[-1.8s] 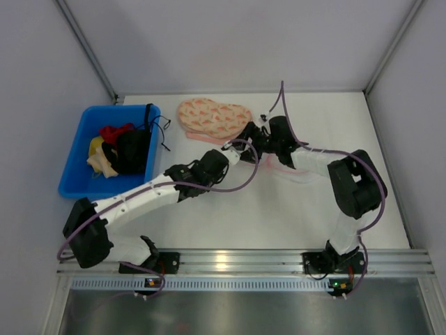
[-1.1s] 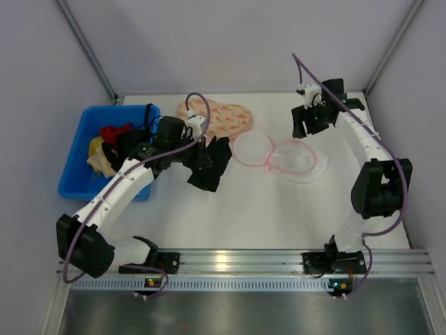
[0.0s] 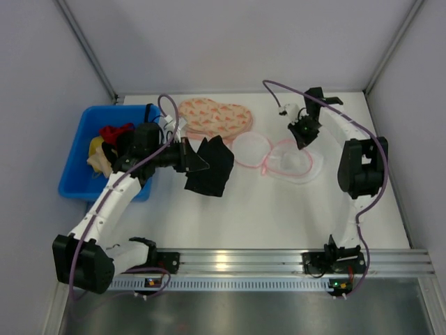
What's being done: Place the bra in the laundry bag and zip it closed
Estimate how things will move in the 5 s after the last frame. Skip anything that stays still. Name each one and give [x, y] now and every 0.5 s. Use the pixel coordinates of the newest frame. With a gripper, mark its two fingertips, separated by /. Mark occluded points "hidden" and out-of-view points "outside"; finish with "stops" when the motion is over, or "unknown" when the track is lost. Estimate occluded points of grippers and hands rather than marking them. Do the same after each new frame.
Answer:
black bra: [210, 167] [228, 187] [244, 195] [247, 183] [244, 178] [247, 171] [249, 166] [252, 163] [253, 161] [246, 157] [245, 161]
white mesh laundry bag with pink trim: [279, 158] [259, 167] [247, 174] [244, 175] [251, 171] [251, 167] [248, 164] [248, 162] [247, 160] [243, 159] [242, 166]
robot's left gripper: [208, 166]/[209, 166] [227, 184]/[227, 184] [246, 189]/[246, 189] [241, 172]/[241, 171] [248, 169]/[248, 169] [247, 167]/[247, 167] [247, 162]/[247, 162] [249, 160]/[249, 160] [249, 158]/[249, 158] [247, 154]/[247, 153] [238, 169]/[239, 168]
robot's right gripper: [299, 149]/[299, 149] [273, 153]/[273, 153] [260, 162]/[260, 162] [261, 171]/[261, 171] [251, 174]/[251, 174] [257, 173]/[258, 172] [270, 175]/[280, 174] [260, 187]/[267, 189] [261, 178]/[261, 178] [241, 181]/[241, 181] [236, 170]/[236, 170]

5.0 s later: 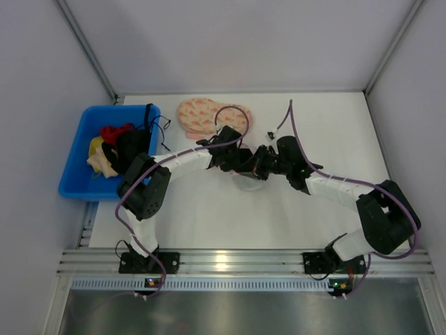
black bra: [245, 161] [245, 165] [247, 171] [249, 175] [250, 176] [251, 171] [248, 171] [252, 170] [252, 170] [252, 170] hidden
white mesh laundry bag with pink trim: [242, 166] [239, 167] [237, 167] [236, 170] [237, 170] [243, 166] [251, 175] [258, 173] [256, 174] [255, 174] [248, 178]
robot's left gripper: [238, 169]/[239, 168] [228, 162]/[246, 163] [198, 148]/[212, 147] [189, 166]/[200, 166] [199, 163]/[199, 163] [205, 129]/[205, 129] [219, 139]/[219, 139] [249, 141]/[249, 141] [260, 178]/[259, 191] [213, 142]/[224, 151] [206, 164]/[216, 163]
robot's right gripper: [236, 170]/[236, 170] [243, 180]/[243, 180] [250, 184]/[250, 184] [258, 186]/[258, 186] [261, 187]/[261, 187] [262, 183]/[262, 183] [260, 182]/[264, 183] [295, 163]/[301, 167] [298, 168]/[304, 171] [278, 189]/[280, 189] [240, 200]/[241, 198]

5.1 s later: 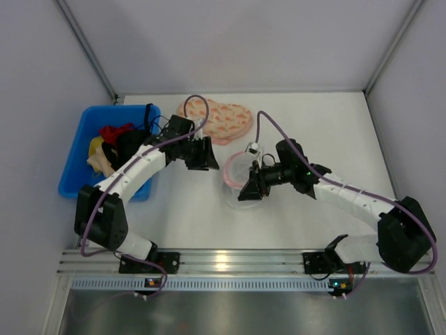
white mesh laundry bag with pink trim: [246, 179] [247, 178] [248, 175] [246, 175] [244, 176] [241, 178] [241, 178] [240, 178] [237, 178] [234, 177] [232, 178]
robot's left gripper: [209, 169]/[218, 168] [224, 172]/[231, 170] [225, 144]/[230, 142] [215, 159]/[221, 157] [216, 167]/[221, 165] [219, 172]/[225, 168] [219, 175]/[225, 172] [226, 175]/[229, 173] [227, 171]/[227, 171] [221, 168]/[221, 168] [220, 163]/[220, 163]
robot's right gripper: [238, 198]/[240, 195] [271, 167]/[288, 148] [288, 169]/[304, 163] [278, 162]/[286, 166] [262, 162]/[265, 164] [259, 166]/[260, 167] [259, 166]/[259, 166] [258, 166]/[258, 166] [254, 171]/[256, 173] [251, 169]/[255, 174] [245, 174]/[247, 175]

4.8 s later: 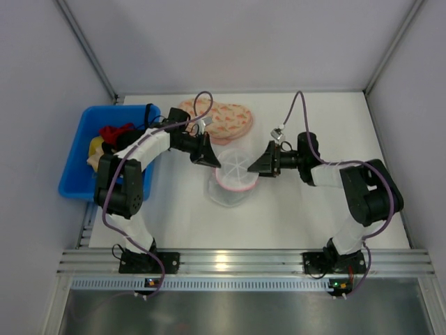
white mesh laundry bag with pink trim: [233, 177] [229, 179] [230, 182] [229, 184] [229, 184] [229, 186] [229, 186] [229, 190] [231, 193] stops
robot's left gripper: [220, 166]/[220, 166] [219, 162]/[219, 162] [218, 140]/[224, 147] [266, 201]/[260, 211] [264, 192]/[257, 200] [254, 188]/[248, 196] [247, 192]/[247, 192] [250, 197]/[250, 197] [253, 203]/[253, 203] [254, 203]/[254, 203] [258, 199]/[258, 199]
robot's right gripper: [248, 169]/[251, 173] [246, 176]/[246, 176] [244, 177]/[244, 177] [243, 178]/[243, 178] [243, 179]/[243, 179] [241, 180]/[241, 180] [241, 181]/[241, 181] [241, 182]/[241, 182] [239, 179]/[241, 180] [252, 178]/[261, 181] [256, 187]/[259, 190]

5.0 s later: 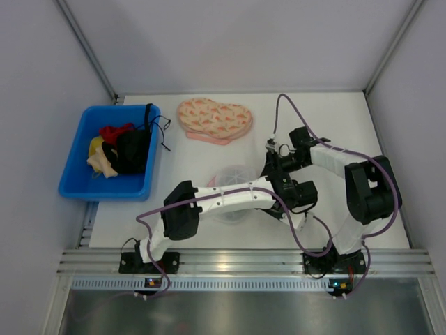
robot's left gripper: [258, 199]/[258, 199] [258, 198]/[258, 198] [255, 208]/[255, 208] [259, 202]/[259, 202] [262, 194]/[262, 194] [263, 195]/[263, 195] [261, 215]/[261, 215] [260, 210]/[260, 210] [266, 199]/[266, 199] [262, 206]/[262, 206] [256, 216]/[256, 216]
robot's right gripper: [256, 187]/[259, 190] [254, 186]/[254, 186] [250, 173]/[250, 173] [254, 166]/[260, 168] [258, 184]/[263, 187] [256, 186]/[256, 186] [249, 172]/[250, 172] [257, 169]/[266, 171] [260, 191]/[261, 192] [257, 182]/[257, 182] [255, 176]/[256, 177]

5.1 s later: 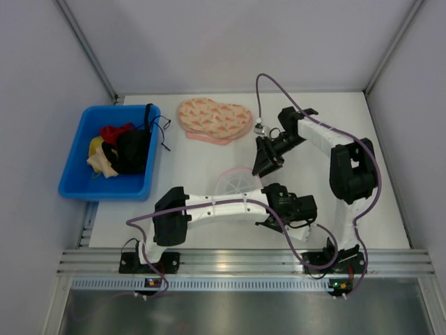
white mesh laundry bag with pink trim: [239, 194] [240, 193] [240, 193] [240, 194] [241, 194] [241, 194] [243, 189] [248, 179] [274, 155] [328, 125] [351, 124]
robot's left gripper: [259, 214]/[259, 214] [266, 201]/[266, 201] [261, 206]/[261, 206] [258, 214]/[258, 214] [264, 207]/[264, 207] [265, 205]/[265, 205] [262, 206]/[262, 206] [261, 203]/[261, 205] [262, 174]/[259, 200] [243, 137]/[254, 160] [208, 121]/[228, 134]
robot's right gripper: [253, 174]/[259, 176] [262, 185]/[266, 186] [258, 179]/[258, 179] [254, 169]/[255, 169] [267, 176]/[273, 177] [261, 187]/[266, 189] [260, 186]/[260, 186] [264, 179]/[264, 179] [293, 151]/[293, 151] [346, 134]/[346, 134] [362, 139]/[362, 140]

